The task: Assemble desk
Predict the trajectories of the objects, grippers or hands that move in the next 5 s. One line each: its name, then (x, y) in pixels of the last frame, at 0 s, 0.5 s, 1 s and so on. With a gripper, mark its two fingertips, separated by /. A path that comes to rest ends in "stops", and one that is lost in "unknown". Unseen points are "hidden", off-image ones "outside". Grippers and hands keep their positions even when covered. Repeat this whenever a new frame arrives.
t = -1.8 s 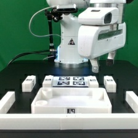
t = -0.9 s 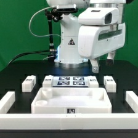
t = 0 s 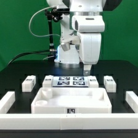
white square tabletop: (71, 101) (71, 101) (71, 101) (76, 103) (81, 104) (86, 105) (91, 105) (95, 105) (97, 105) stops
gripper: (86, 74)/(82, 68) (74, 89)/(73, 81) (71, 95)/(71, 90) (71, 93)/(71, 92) (71, 93)/(71, 92) (85, 96)/(85, 95) (92, 97)/(91, 95) (92, 101)/(90, 91) (92, 101)/(89, 91) (95, 90)/(95, 82) (105, 78)/(116, 72)

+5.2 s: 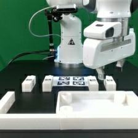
white table leg: (110, 84) (110, 84) (110, 84) (110, 84) (110, 84) (110, 84) (110, 84) (111, 83) (112, 83) (112, 78) (114, 73)
gripper: (104, 78)/(117, 73) (108, 77)/(128, 75) (108, 81)/(128, 79) (106, 82)/(126, 80) (105, 81)/(124, 80) (105, 84)/(124, 83) (105, 87)/(124, 86) (105, 85)/(123, 84) (110, 85)/(118, 84) (109, 77)/(117, 76) (112, 74)/(121, 73)

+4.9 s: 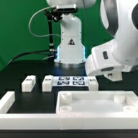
white table leg: (113, 74) (118, 68) (124, 62) (129, 56) (129, 67) (131, 75) (133, 82) (132, 83) (132, 87) (132, 90) (132, 90)
gripper: (110, 70)/(119, 69) (116, 60)/(126, 58) (121, 53)/(131, 51) (125, 44)/(136, 42) (125, 45)/(137, 44) (124, 60)/(135, 59) (128, 65)/outside (127, 66)/(137, 65) (127, 70)/(137, 68) (127, 74)/(137, 72) (123, 74)/outside

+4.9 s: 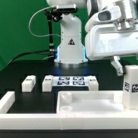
gripper: (127, 74)/(137, 72) (120, 75)/outside (119, 73)/outside (124, 76)/outside (120, 80)/outside (125, 78)/(137, 77) (127, 77)/(137, 78) (129, 77)/(137, 79) (122, 76)/outside (119, 78)/outside (126, 78)/outside

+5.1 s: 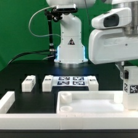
gripper: (126, 78)/outside (127, 77)/outside (129, 77)/(136, 79) (124, 76)/outside (124, 78)/outside (122, 80)/outside (129, 79)/outside (127, 78)/outside (130, 78)/(137, 81) (123, 76)/outside (119, 79)/outside

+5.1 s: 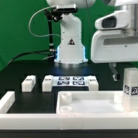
gripper: (120, 79)/outside (126, 81)/outside (126, 81)/outside (125, 80)/(135, 82) (130, 79)/(133, 82) (131, 79)/(133, 83) (133, 73)/(136, 80) (131, 64)/(136, 68) (126, 60)/(134, 62) (118, 58)/(135, 57) (114, 62)/(137, 60)

